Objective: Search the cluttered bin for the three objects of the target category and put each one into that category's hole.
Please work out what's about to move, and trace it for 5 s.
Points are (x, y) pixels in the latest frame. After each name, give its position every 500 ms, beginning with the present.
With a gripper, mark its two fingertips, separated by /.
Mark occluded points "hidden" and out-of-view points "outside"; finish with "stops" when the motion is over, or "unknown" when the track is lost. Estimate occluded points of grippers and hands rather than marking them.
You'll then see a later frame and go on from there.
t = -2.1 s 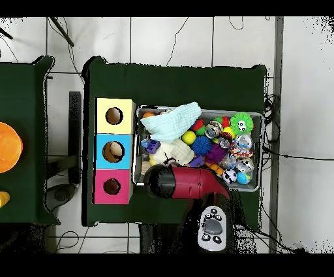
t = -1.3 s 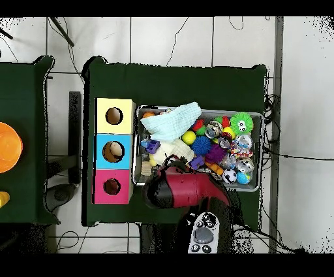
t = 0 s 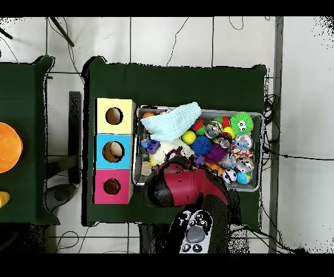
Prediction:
light blue cloth: (172, 122) (172, 122) (172, 122) (172, 122) (173, 123) (176, 125) (177, 126) (176, 125) (176, 125) (177, 126) (177, 127)
gripper: (187, 148)/(197, 154) (187, 140)/(197, 145) (184, 133)/(194, 137) (181, 135)/(190, 140) (183, 140)/(192, 144) (184, 139)/(193, 142) (188, 142)/(190, 142) (190, 144)/(190, 144) (194, 151)/(194, 151) (202, 157)/(202, 157) (201, 155)/(201, 155)

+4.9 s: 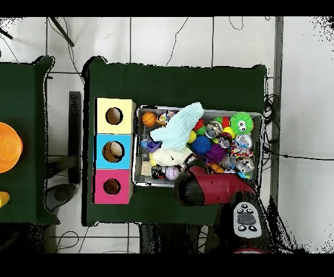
gripper: (203, 157)/(203, 157) (200, 154)/(200, 154) (200, 156)/(200, 156) (203, 167)/(203, 167) (195, 161)/(195, 161) (181, 159)/(181, 159) (173, 159)/(182, 163) (177, 166)/(186, 171) (178, 164)/(187, 168) (176, 155)/(185, 159) (183, 159)/(183, 159)

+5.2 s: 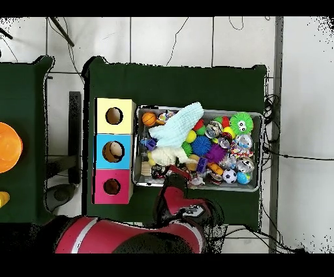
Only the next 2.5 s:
light blue cloth: (177, 126) (177, 128) (178, 130) (178, 130) (179, 132) (182, 136)
cream cloth: (169, 155) (173, 158) (176, 160) (176, 160) (180, 164) (179, 169)
purple plastic toy: (151, 144) (152, 146) (153, 149) stops
gripper: (183, 159)/(183, 159) (191, 169)/(191, 169) (192, 170)/(192, 170) (192, 170)/(192, 170) (194, 174)/(194, 174) (194, 189)/(194, 189)

